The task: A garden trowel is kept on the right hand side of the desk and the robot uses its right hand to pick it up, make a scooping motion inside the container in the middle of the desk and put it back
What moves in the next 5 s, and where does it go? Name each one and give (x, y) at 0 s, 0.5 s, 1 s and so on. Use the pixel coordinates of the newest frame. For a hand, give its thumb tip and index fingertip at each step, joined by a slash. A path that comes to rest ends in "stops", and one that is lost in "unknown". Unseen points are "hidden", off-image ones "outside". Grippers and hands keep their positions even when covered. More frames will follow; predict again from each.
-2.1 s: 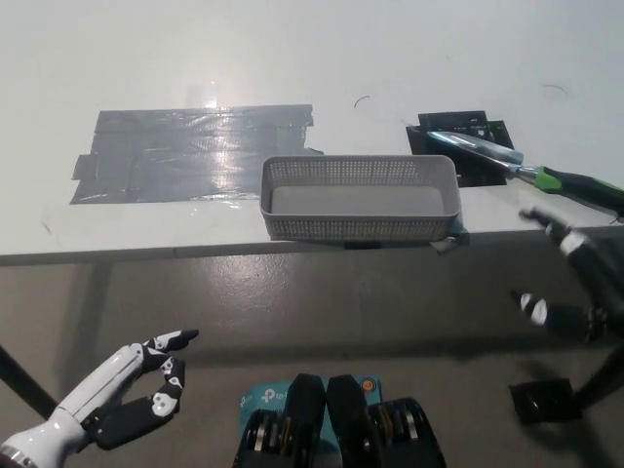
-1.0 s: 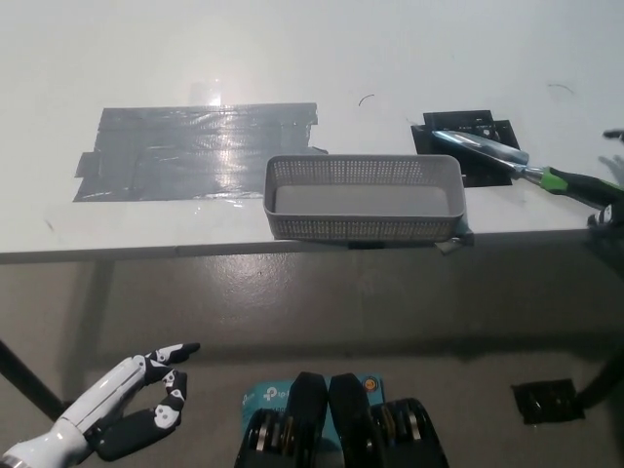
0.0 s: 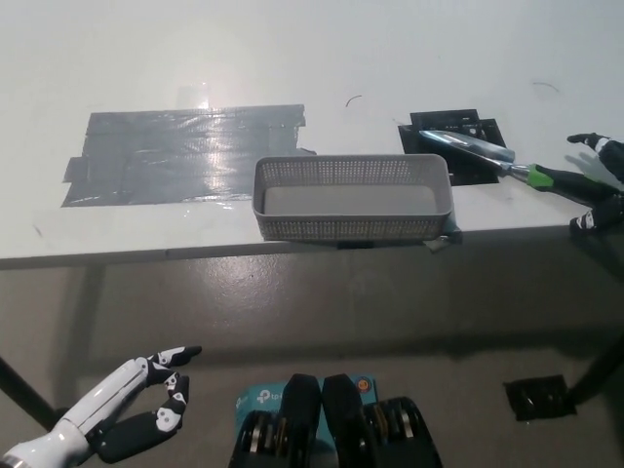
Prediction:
garden trowel with green and black handle: (521, 170) (517, 170) (522, 170) (521, 167) (531, 149) (520, 151) (515, 154) (519, 153) (505, 164) (520, 155) (543, 124)
left robot hand: (186, 376)/(202, 348) (189, 379)/(206, 352) (192, 387)/(209, 360) (197, 399)/(214, 371) (198, 391)/(214, 363) (197, 387)/(214, 357) (197, 391)/(215, 360) (201, 396)/(217, 367) (199, 398)/(216, 371) (193, 408)/(211, 379) (191, 418)/(209, 390)
right robot hand: (570, 227)/(566, 138) (567, 226)/(559, 159) (572, 227)/(555, 163) (570, 201)/(550, 154) (562, 199)/(540, 148) (554, 200)/(538, 149) (551, 202)/(546, 153) (556, 209)/(554, 157) (551, 207)/(541, 161) (583, 189)/(565, 147) (609, 165)/(596, 118)

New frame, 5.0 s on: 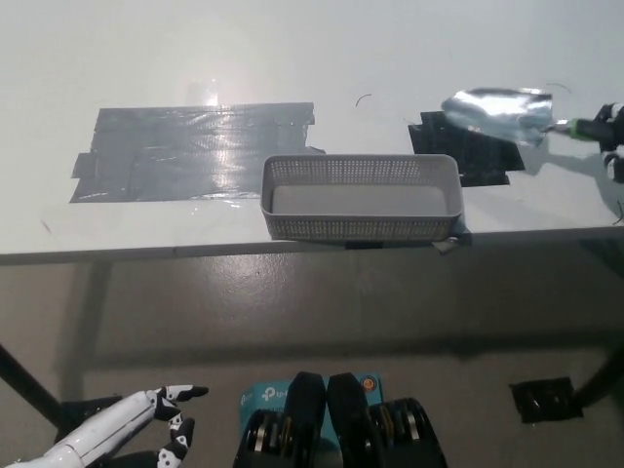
garden trowel with green and black handle: (544, 124) (531, 122) (520, 126) (524, 138) (524, 123) (501, 102) (499, 126) (505, 137) (471, 154) (437, 174) (409, 182)
left robot hand: (191, 418)/(209, 390) (190, 417)/(208, 389) (190, 412)/(207, 384) (193, 404)/(210, 375) (198, 398)/(214, 371) (202, 385)/(219, 357) (205, 377)/(222, 349) (206, 372)/(222, 344) (209, 366)/(226, 336) (214, 361)/(232, 331) (220, 361)/(238, 332)
right robot hand: (608, 168)/(596, 119) (606, 136)/(585, 95) (594, 127)/(560, 81) (596, 136)/(562, 90) (597, 115)/(562, 63) (579, 94)/(545, 43) (572, 109)/(541, 68) (570, 122)/(540, 86) (531, 144)/(500, 108) (494, 175)/(464, 137) (466, 191)/(439, 154)

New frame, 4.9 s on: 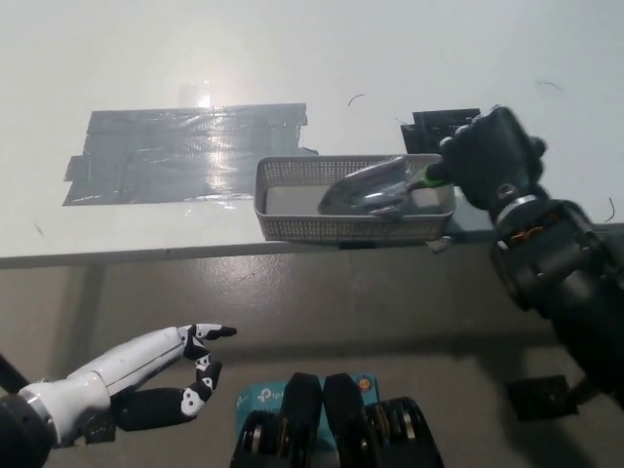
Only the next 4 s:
garden trowel with green and black handle: (416, 179) (365, 197) (383, 184) (406, 132) (445, 62) (529, 58) (550, 124) (507, 157) (501, 156)
left robot hand: (218, 361)/(237, 331) (227, 364)/(245, 334) (225, 373)/(243, 344) (223, 389)/(240, 361) (219, 400)/(236, 372) (211, 406)/(228, 378) (206, 402)/(222, 374) stops
right robot hand: (473, 188)/(445, 151) (421, 206)/(400, 175) (441, 203)/(423, 166) (460, 173)/(449, 130) (492, 114)/(488, 68) (574, 112)/(572, 65) (595, 170)/(590, 127) (557, 195)/(555, 149) (551, 193)/(559, 134)

